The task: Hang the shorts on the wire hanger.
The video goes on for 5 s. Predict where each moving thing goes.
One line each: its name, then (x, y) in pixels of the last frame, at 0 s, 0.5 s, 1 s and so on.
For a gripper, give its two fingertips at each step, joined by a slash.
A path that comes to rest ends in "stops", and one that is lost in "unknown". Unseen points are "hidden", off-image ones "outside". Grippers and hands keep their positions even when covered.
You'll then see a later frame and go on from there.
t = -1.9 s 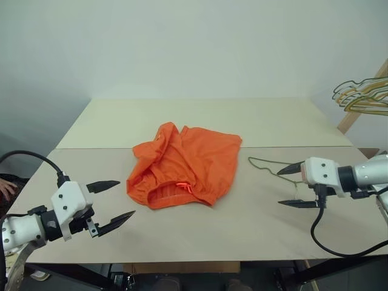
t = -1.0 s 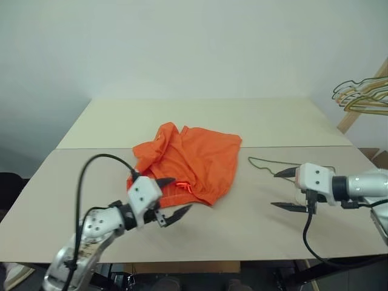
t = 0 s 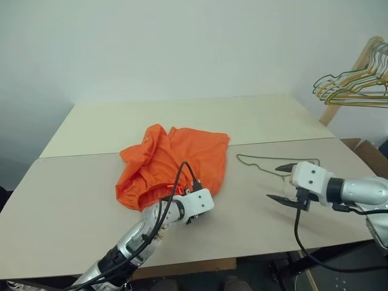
orange shorts: (173, 167) (169, 167) (164, 176) (164, 179) (164, 179) (165, 178) (178, 174) (181, 182) (181, 185) (183, 179) (186, 169)
green wire hanger: (279, 167) (278, 165) (288, 169) (293, 172) (295, 173) (296, 174) (295, 173) (283, 169) stops
left gripper: (197, 192)/(202, 207) (183, 195)/(186, 199) (131, 195)/(134, 201) (126, 196)/(130, 202) (125, 195)/(130, 202) (125, 196)/(129, 202) (147, 181)/(149, 186) (143, 198)/(143, 204) (139, 207)/(139, 214) (156, 205)/(157, 211) (184, 199)/(185, 204)
right gripper: (275, 169)/(266, 195) (267, 164)/(262, 190) (241, 165)/(240, 190) (236, 187)/(242, 215) (230, 189)/(233, 210) (229, 194)/(230, 204) (253, 184)/(253, 188) (258, 200)/(260, 205) (258, 206)/(259, 211) (250, 185)/(251, 190) (236, 150)/(237, 154)

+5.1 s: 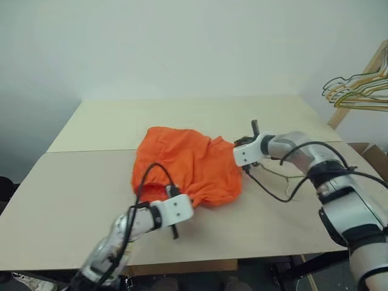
orange shorts: (186, 167) (189, 166) (190, 168) (193, 170) (191, 170) (188, 172) (197, 172) (207, 173) (207, 173) (206, 173) (209, 173)
green wire hanger: (284, 169) (278, 166) (278, 166) (283, 169) (279, 167) (273, 166) (272, 166) (270, 165) (270, 165) (268, 164) (271, 165)
left gripper: (189, 198)/(191, 203) (200, 188)/(208, 207) (175, 180)/(185, 206) (129, 173)/(139, 200) (121, 181)/(125, 207) (140, 184)/(139, 199) (158, 193)/(159, 208) (180, 198)/(182, 219) (145, 173)/(148, 199) (144, 177)/(147, 203) (139, 177)/(143, 202)
right gripper: (233, 143)/(235, 147) (261, 150)/(263, 162) (252, 161)/(254, 181) (220, 171)/(219, 201) (190, 179)/(186, 210) (195, 175)/(192, 204) (205, 172)/(202, 201) (217, 168)/(213, 197) (184, 184)/(181, 214) (179, 199)/(177, 220) (194, 209)/(195, 213)

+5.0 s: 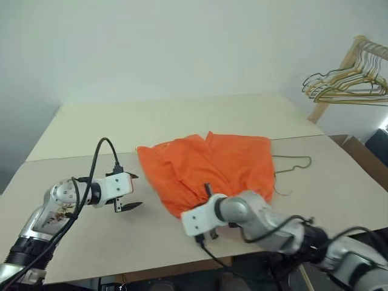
orange shorts: (209, 173) (219, 173) (219, 170) (217, 168) (217, 168) (219, 168) (214, 167) (206, 163) (198, 159) (159, 175) (187, 185)
green wire hanger: (271, 165) (269, 165) (266, 164) (263, 163) (264, 163) (264, 163) (262, 163) (260, 162) (257, 161) (272, 165) (272, 165)
left gripper: (139, 177)/(143, 202) (145, 157)/(150, 179) (150, 164)/(151, 178) (150, 171)/(151, 177) (152, 172)/(152, 184) (162, 172)/(161, 191) (156, 168)/(155, 185) (144, 167)/(143, 177) (132, 165)/(132, 169) (93, 216)/(93, 219) (139, 227)/(139, 231)
right gripper: (194, 209)/(195, 213) (222, 203)/(227, 209) (219, 195)/(223, 202) (218, 190)/(222, 196) (218, 189)/(222, 195) (219, 189)/(223, 196) (215, 184)/(217, 190) (206, 174)/(209, 180) (198, 165)/(201, 170) (176, 179)/(181, 184) (229, 204)/(234, 207)

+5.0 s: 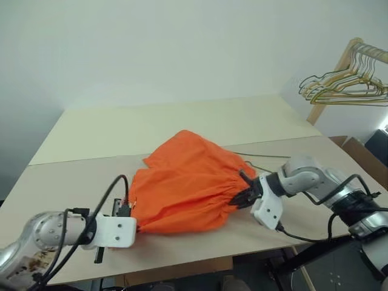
orange shorts: (187, 185) (193, 197) (193, 197) (191, 197) (190, 197) (182, 198) (178, 199) (171, 200) stops
green wire hanger: (272, 165) (272, 165) (271, 164) (270, 162) (269, 161) (258, 157) stops
left gripper: (139, 227)/(139, 231) (161, 236)/(161, 241) (157, 228)/(157, 239) (148, 214)/(148, 235) (139, 201)/(140, 230) (138, 209)/(139, 238) (137, 213)/(138, 242) (138, 216)/(140, 245) (140, 212)/(142, 241) (149, 201)/(152, 231) (155, 200)/(157, 231)
right gripper: (229, 204)/(234, 207) (244, 219)/(250, 222) (244, 201)/(248, 205) (242, 175)/(241, 181) (239, 150)/(235, 156) (229, 148)/(227, 156) (217, 149)/(215, 152) (194, 149)/(193, 152) (201, 142)/(196, 148) (252, 138)/(239, 147) (255, 156)/(244, 167)

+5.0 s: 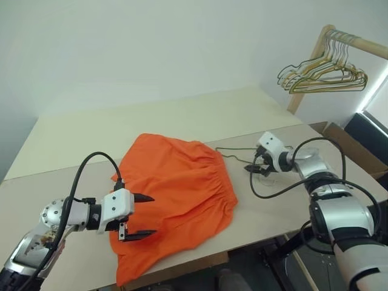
orange shorts: (170, 201) (172, 200) (175, 200) (178, 199) (179, 199) (180, 199) (180, 199) (180, 199) (179, 199) (175, 200) (171, 201)
green wire hanger: (255, 157) (257, 157) (261, 159) (266, 161) (271, 167) (271, 172) (274, 163) (272, 129) (250, 123) (227, 136) (210, 145)
left gripper: (155, 200)/(157, 231) (155, 205)/(157, 236) (154, 207)/(156, 239) (153, 210)/(155, 241) (155, 212)/(155, 244) (155, 212)/(156, 243) (155, 208)/(156, 240) (152, 194)/(155, 223) (146, 161)/(158, 183) (177, 131)/(189, 147) (202, 109)/(214, 120)
right gripper: (255, 156)/(244, 167) (253, 153)/(239, 164) (251, 162)/(242, 169) (248, 170)/(245, 173) (255, 183)/(253, 186) (261, 178)/(259, 180) (266, 165)/(264, 167) (266, 134)/(265, 137) (249, 139)/(249, 142) (233, 149)/(232, 152) (220, 155)/(219, 158)

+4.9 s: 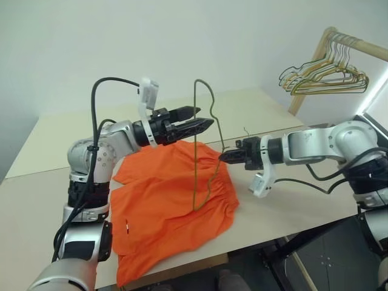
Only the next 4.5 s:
orange shorts: (171, 201) (171, 201) (170, 201) (171, 200) (175, 200) (177, 199) (177, 199) (176, 199) (175, 199) (179, 198)
green wire hanger: (210, 145) (209, 146) (205, 143) (191, 126) (164, 112) (160, 112) (161, 112) (160, 112) (177, 100) (242, 124)
left gripper: (201, 109)/(215, 121) (206, 110)/(214, 116) (206, 109)/(211, 111) (184, 92)/(188, 93) (139, 74)/(142, 74) (129, 72)/(132, 72) (129, 71)/(132, 71) (129, 72)/(133, 72) (153, 101)/(157, 103) (154, 141)/(163, 160)
right gripper: (220, 155)/(219, 158) (219, 156)/(218, 159) (216, 154)/(218, 157) (212, 143)/(222, 155) (214, 156)/(217, 166) (201, 171)/(202, 179) (193, 178)/(191, 185) (188, 177)/(187, 180) (192, 165)/(191, 168) (248, 176)/(247, 178)

